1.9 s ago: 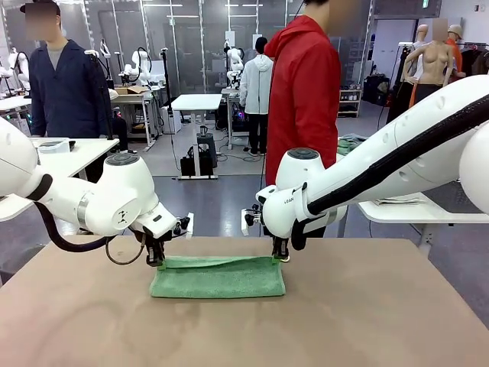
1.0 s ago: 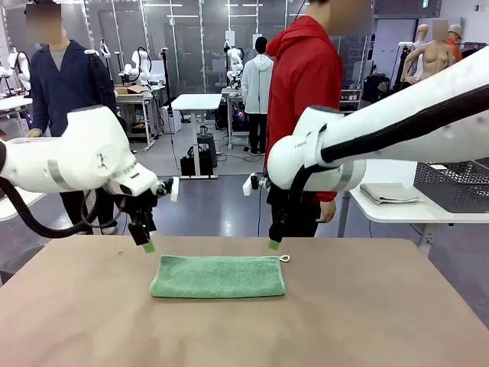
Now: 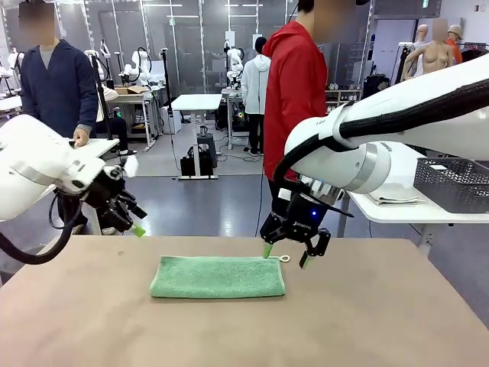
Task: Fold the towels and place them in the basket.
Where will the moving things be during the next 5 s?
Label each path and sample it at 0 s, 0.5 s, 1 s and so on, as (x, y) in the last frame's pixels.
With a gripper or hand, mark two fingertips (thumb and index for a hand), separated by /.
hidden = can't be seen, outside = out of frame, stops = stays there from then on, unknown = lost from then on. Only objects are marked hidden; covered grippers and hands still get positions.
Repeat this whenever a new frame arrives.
green towel: (218, 278) (218, 278) (218, 278) (218, 278) (218, 278) (218, 278) (218, 278) (218, 278) (222, 278) (232, 279) (254, 281)
hand on the left: outside outside outside (362, 127)/(363, 134) (372, 134)/(371, 141) (400, 112)/(403, 117) (416, 92)/(420, 97) outside outside outside outside
hand on the right: outside outside (363, 96)/(364, 100) outside outside (377, 102)/(381, 106) (383, 84)/(387, 86) outside outside outside outside
robot's left gripper: (141, 232)/(145, 215) (122, 228)/(132, 213) stops
robot's right gripper: (300, 268)/(266, 256) (308, 265)/(273, 257) (309, 266)/(275, 262) (296, 270)/(263, 267) (301, 276)/(269, 273) (294, 279)/(265, 276) (286, 279)/(265, 276) (279, 280)/(270, 279) (275, 279)/(273, 278) (285, 279)/(284, 279) (316, 275)/(315, 275)

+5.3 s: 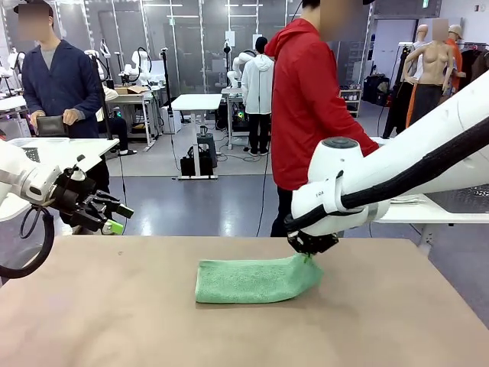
green towel: (257, 281) (241, 280) (232, 280) stops
robot's right gripper: (304, 259)/(302, 259) (246, 251)/(245, 251) (216, 263)/(215, 263) (215, 269)/(204, 269) (220, 259)/(192, 258) (273, 246)/(241, 240) (284, 249)/(250, 242) (284, 249)/(250, 241) (284, 249)/(250, 241) (282, 255)/(249, 248) (279, 274)/(248, 266)

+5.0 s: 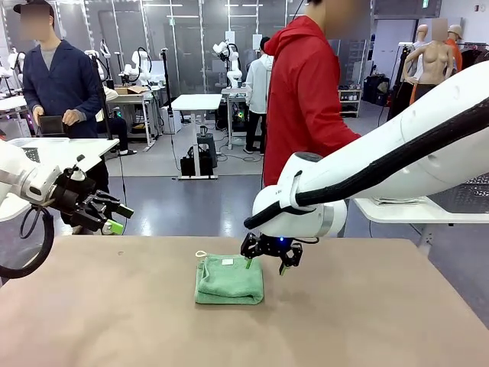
green towel: (229, 280) (229, 280) (229, 280) (229, 280) (231, 280) (231, 280) (233, 279) (286, 272) (340, 266) (364, 262) (370, 262)
light blue towel: hidden hidden hidden (356, 144) (356, 144) (356, 144) (356, 144) (356, 144) (356, 144) (363, 127) (360, 119)
hand on the left: outside outside outside outside outside outside outside (309, 208)/(303, 213) (317, 202)/(309, 207) (326, 193)/(319, 199) (329, 154)/(325, 161)
hand on the right: outside outside outside outside outside outside (342, 120)/(344, 123) (344, 133)/(348, 135) (343, 135)/(349, 137) (357, 105)/(361, 107) (352, 93)/(357, 93)
robot's right gripper: (279, 274)/(248, 266) (273, 279)/(243, 271) (266, 280)/(241, 273) (260, 279)/(246, 275) (252, 276)/(251, 276) (253, 275)/(251, 275) (254, 275)/(252, 274) (303, 262)/(300, 261) (365, 258)/(363, 258) (382, 253)/(380, 252) (395, 256)/(385, 254)

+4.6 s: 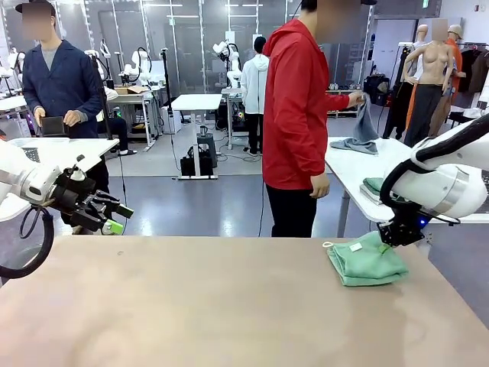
light blue towel: (364, 122) (359, 118) (287, 149) (275, 155) (239, 162) (215, 180) (218, 207) (219, 196) (219, 220) (217, 293) (217, 306)
hand on the left: (328, 191)/(321, 197) (330, 145)/(327, 151) (292, 120)/(290, 127) (267, 122)/(264, 130) (227, 142)/(224, 149) (193, 160)/(191, 167) (181, 179)/(180, 184) (174, 168)/(170, 174) (168, 153)/(161, 160) (171, 244)/(162, 248) (172, 263)/(158, 266)
hand on the right: (361, 98)/(364, 100) (350, 91)/(356, 91) (296, 113)/(298, 119) (270, 117)/(272, 123) (239, 120)/(241, 126) (227, 139)/(228, 146) (239, 176)/(243, 181) (253, 165)/(263, 166) (278, 156)/(285, 160) (272, 245)/(276, 249) (270, 263)/(275, 267)
robot's right gripper: (386, 253)/(384, 252) (396, 256)/(385, 254) (410, 252)/(385, 247) (419, 209)/(388, 202) (421, 177)/(379, 171) (419, 190)/(379, 187) stops

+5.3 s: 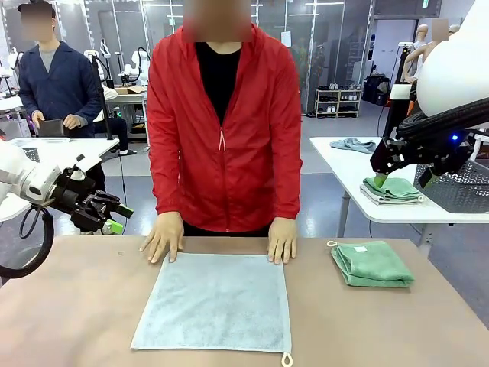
hand on the left: (173, 261)/(154, 262) (203, 225)/(194, 236) (259, 214)/(256, 222) outside outside outside outside outside (350, 145)/(347, 150) (364, 141)/(363, 146) (373, 141)/(369, 150)
hand on the right: (270, 260)/(277, 264) (276, 210)/(283, 220) outside outside outside outside outside (352, 137)/(360, 138) outside (348, 125)/(355, 125) (351, 123)/(359, 122)
robot's left gripper: (122, 230)/(132, 214) (128, 224)/(137, 207) (150, 240)/(157, 215) (141, 276)/(148, 249) (140, 295)/(149, 267) (135, 303)/(147, 273) (132, 305)/(145, 274) (132, 305)/(145, 275) (133, 327)/(147, 294) (121, 345)/(137, 310) (123, 349)/(139, 314)
robot's right gripper: (420, 186)/(379, 183) (392, 185)/(355, 187) (297, 218)/(280, 236) (280, 260)/(281, 288) (285, 280)/(291, 309) (287, 288)/(292, 316) (288, 288)/(293, 316) (288, 289)/(293, 317) (285, 306)/(289, 336) (285, 328)/(289, 362) (284, 335)/outside

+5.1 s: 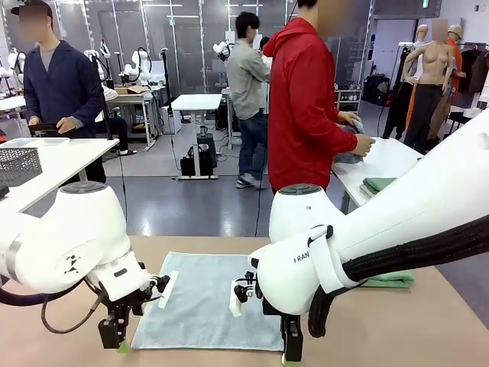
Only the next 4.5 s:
hand on the left: (374, 141)/(370, 150) (368, 147)/(364, 154) (367, 151)/(363, 159) (373, 147)/(369, 155) (389, 133)/(387, 140) (400, 124)/(400, 131) (392, 136)/(390, 143) (384, 148)/(379, 155) (382, 158)/(377, 165) outside
hand on the right: (352, 123)/(360, 121) (347, 127)/(351, 128) outside outside outside (369, 107)/(374, 106) outside outside outside outside
robot's left gripper: (125, 351)/(140, 317) (128, 359)/(144, 324) (131, 354)/(144, 323) (133, 352)/(144, 325) (136, 349)/(145, 328) (141, 340)/(143, 335) (142, 339)/(143, 336) (142, 340)/(143, 337) (143, 337)/(144, 335) (154, 310)/(155, 308)
robot's right gripper: (285, 336)/outside (285, 339)/outside (286, 341)/outside (287, 343)/(289, 365) (287, 346)/(288, 361) (288, 352)/(288, 354) (287, 351)/(287, 355) (289, 351)/(289, 354) (288, 349)/(288, 352) (280, 319)/(280, 322)

